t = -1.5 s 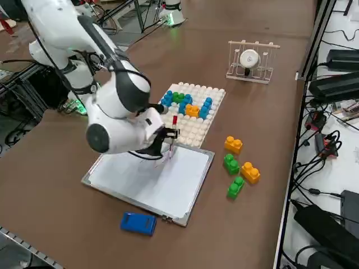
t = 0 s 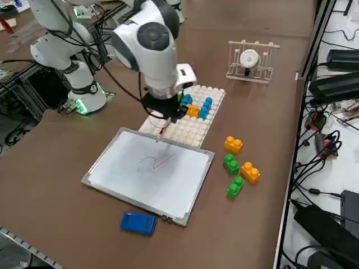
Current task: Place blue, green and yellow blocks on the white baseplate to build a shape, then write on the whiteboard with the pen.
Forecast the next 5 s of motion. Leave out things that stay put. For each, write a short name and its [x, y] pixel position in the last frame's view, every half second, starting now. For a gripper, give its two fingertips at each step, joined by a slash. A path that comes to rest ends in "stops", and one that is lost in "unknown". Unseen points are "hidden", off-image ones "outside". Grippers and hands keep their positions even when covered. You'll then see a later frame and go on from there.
white pen with red cap: [164, 127] [177, 140] [183, 148] [187, 155] stops
gripper: [172, 121]/[168, 120] [183, 135]/[179, 134] [190, 143]/[186, 142] [191, 148]/[187, 147] [191, 149]/[187, 148] [194, 151]/[188, 150] [202, 151]/[187, 148] [206, 136]/[183, 131] [202, 102]/[179, 93] [202, 66]/[184, 53] [192, 46]/[187, 31]

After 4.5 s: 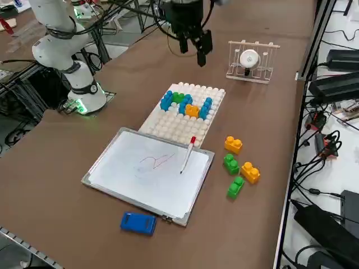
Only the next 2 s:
gripper: [202, 66]/[184, 53] [192, 46]/[187, 31] [166, 26]/[175, 13] [158, 22]/[172, 10] [159, 23]/[173, 11]

